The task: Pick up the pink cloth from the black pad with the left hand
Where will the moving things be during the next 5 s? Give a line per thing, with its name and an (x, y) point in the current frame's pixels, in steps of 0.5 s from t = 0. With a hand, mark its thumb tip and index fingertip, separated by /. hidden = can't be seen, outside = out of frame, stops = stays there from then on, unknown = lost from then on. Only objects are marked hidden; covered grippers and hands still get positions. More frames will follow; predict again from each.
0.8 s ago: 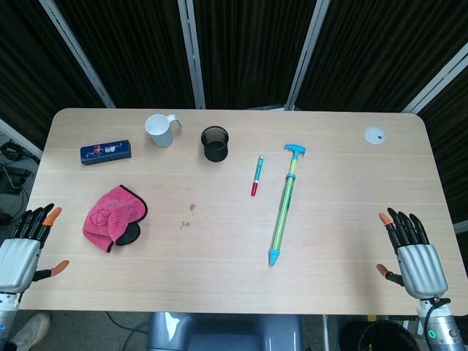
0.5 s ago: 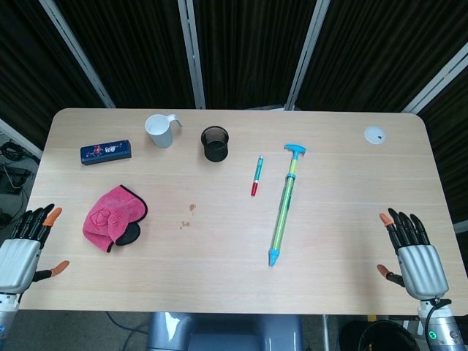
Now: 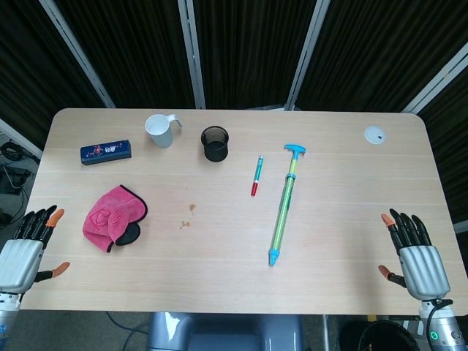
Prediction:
pink cloth with black trim: (115, 218) (115, 218) (115, 218) (118, 217) (128, 217) (165, 209) (203, 215) (211, 228) (188, 214) (167, 198) (186, 215)
left robot hand: (69, 263)/(63, 210) (73, 257)/(80, 205) (83, 246)/(93, 199) (93, 241)/(104, 203) (108, 234)/(120, 206) (145, 220)/(157, 198) (183, 224)/(195, 204) (191, 235)/(203, 219) (167, 222)/(179, 206) (147, 209)/(157, 191) (165, 226)/(177, 207)
right robot hand: (380, 266)/(382, 215) (381, 266)/(385, 214) (385, 265)/(390, 213) stops

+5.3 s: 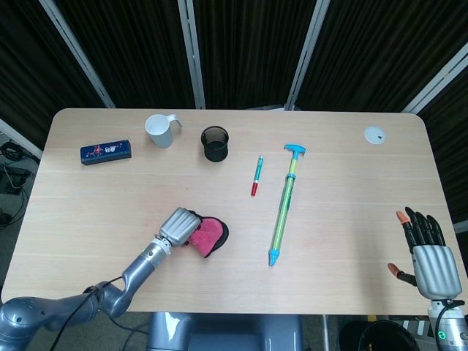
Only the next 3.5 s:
pink cloth with black trim: (205, 235) (188, 221) (168, 196) (205, 201) (213, 217) (160, 202) (140, 212) (139, 213)
left robot hand: (184, 243)/(199, 227) (166, 232)/(180, 214) (148, 208)/(159, 189) (186, 211)/(197, 193) (193, 224)/(206, 207) (141, 213)/(153, 191) (116, 221)/(129, 174) (77, 239)/(67, 185)
right robot hand: (389, 264)/(398, 212) (387, 264)/(395, 212) (383, 264)/(391, 212) (388, 265)/(397, 212) (393, 266)/(403, 213) (388, 265)/(397, 213) (386, 266)/(394, 213) (382, 267)/(388, 214)

